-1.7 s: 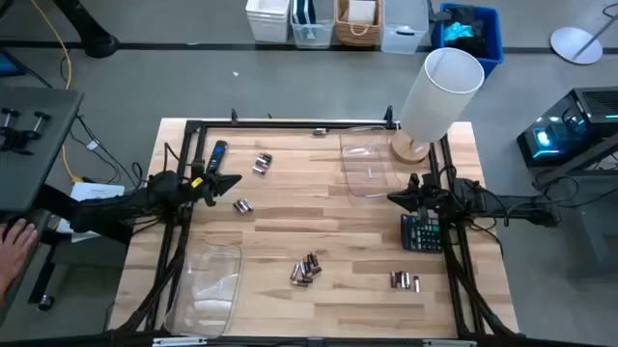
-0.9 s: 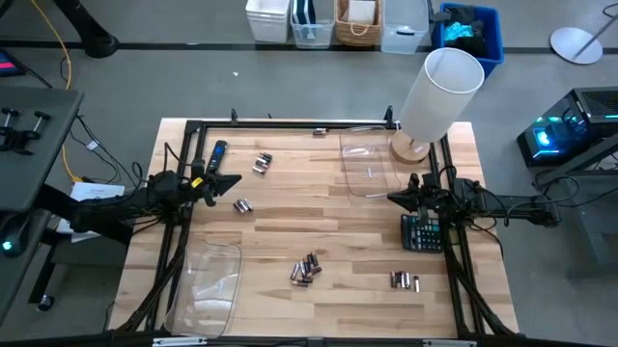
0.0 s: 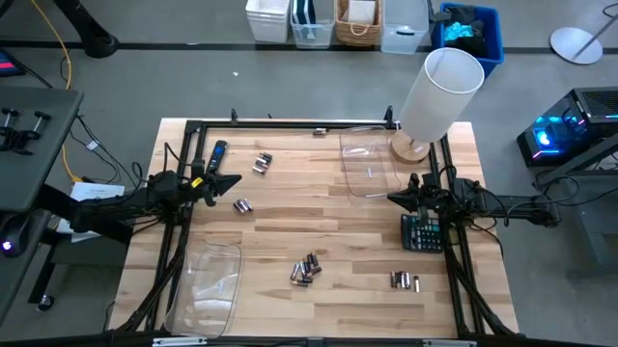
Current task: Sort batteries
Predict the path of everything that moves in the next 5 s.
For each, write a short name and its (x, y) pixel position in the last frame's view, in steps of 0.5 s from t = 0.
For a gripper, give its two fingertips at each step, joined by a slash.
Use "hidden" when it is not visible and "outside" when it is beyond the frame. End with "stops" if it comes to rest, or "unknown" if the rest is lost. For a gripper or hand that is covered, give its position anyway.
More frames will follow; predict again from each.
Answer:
robot's right gripper: (387, 197)/(387, 197) (387, 197)/(387, 197) (387, 197)/(387, 197) (387, 195)/(387, 195) (394, 204)/(394, 204) (413, 260)/(413, 260) (422, 271)/(423, 271) (418, 279)/(429, 277) (413, 283)/(424, 281) (413, 284)/(421, 282) (420, 277)/(423, 276)

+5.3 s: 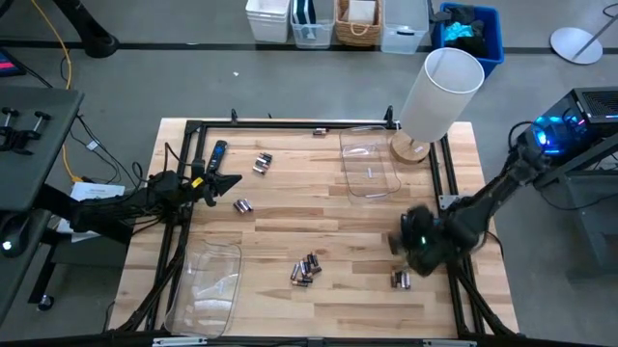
silver battery: (408, 280) (408, 280) (408, 280) (408, 280) hidden hidden hidden hidden hidden (361, 182) (361, 182)
black and copper battery: (398, 280) (398, 280) (398, 280) (398, 280) hidden hidden (386, 280) stops
black and copper battery: (393, 280) (393, 280) (393, 280) (393, 280) hidden hidden (376, 280) stops
robot's right gripper: (397, 230)/(399, 229) (376, 173)/(381, 172) (373, 218)/(381, 215) (416, 286)/(425, 284) (404, 279)/(413, 278) (404, 282)/(413, 281) (407, 279)/(409, 279) (382, 185)/(384, 185) (369, 182)/(380, 179) (399, 276)/(410, 272) (393, 287)/(404, 284)

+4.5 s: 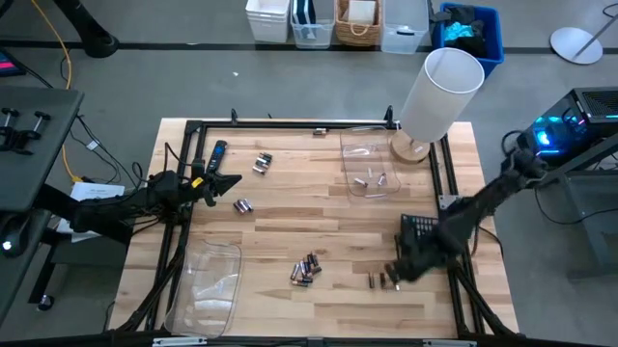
silver battery: (361, 182) (361, 182) (361, 182) (361, 182) hidden (358, 196) stops
silver battery: (396, 282) hidden hidden hidden hidden (368, 168) (374, 153) stops
black and copper battery: (382, 280) (381, 280) (380, 280) (380, 280) (380, 280) (380, 280) hidden hidden hidden (308, 223) (251, 240)
robot's right gripper: (399, 276)/(410, 272) (393, 287)/(404, 284) (399, 281)/(401, 280) (372, 202)/(373, 202) (366, 174)/(372, 172) (357, 230)/(364, 225) (380, 284)/(391, 281) (379, 284)/(391, 282) (394, 275)/(396, 275) (325, 234)/(326, 234) (248, 245)/(248, 244)

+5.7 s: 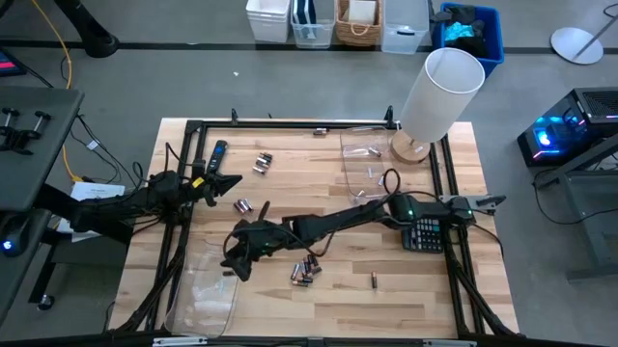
black and copper battery: (315, 259) (315, 259) (315, 259) (315, 259) hidden hidden hidden hidden hidden hidden (266, 224)
robot's right gripper: (221, 263)/(225, 255) (304, 249)/(310, 237) (329, 269)/(338, 260) (283, 180)/(292, 175) (319, 263)/(323, 252) (311, 251)/(320, 245) (314, 256)/(323, 251) (315, 257)/(325, 252) (329, 251)/(331, 250) (328, 215)/(330, 214) (301, 202)/(302, 201)

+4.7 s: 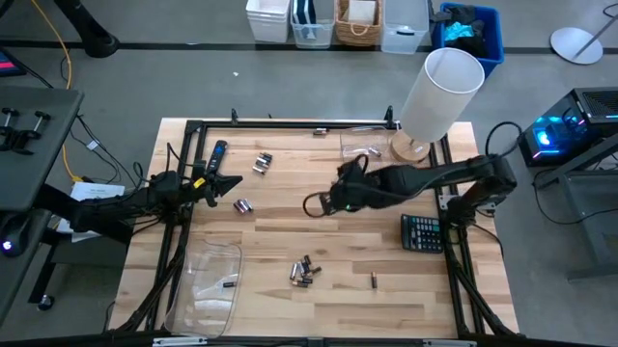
black and copper battery: (374, 280) (374, 280) (374, 280) (374, 280) (374, 280) (374, 280) (374, 280) hidden hidden (301, 254) (239, 222)
black and copper battery: hidden (266, 224) (244, 245) (218, 259) (222, 271) (222, 281) stops
robot's right gripper: (335, 191)/(337, 190) (264, 227)/(265, 226) (244, 249)/(244, 248) (220, 263)/(221, 262) (221, 267)/(225, 258) (278, 255)/(283, 242) (335, 266)/(341, 254) (370, 281)/(382, 276) (369, 282)/(380, 279) (304, 245)/(305, 245) (232, 230)/(233, 229)

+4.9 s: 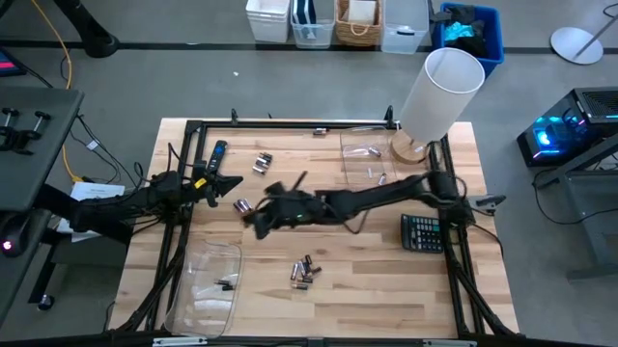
black and copper battery: (242, 217) (225, 243) (220, 264) (229, 273) stops
robot's right gripper: (242, 220)/(243, 219) (213, 248)/(216, 246) (225, 259)/(231, 249) (305, 254)/(313, 241) (327, 276)/(325, 261) (321, 273)/(318, 259) (318, 276)/(314, 262) (322, 275)/(319, 266) (329, 269)/(328, 267) (300, 243)/(300, 241) (239, 246)/(240, 244)

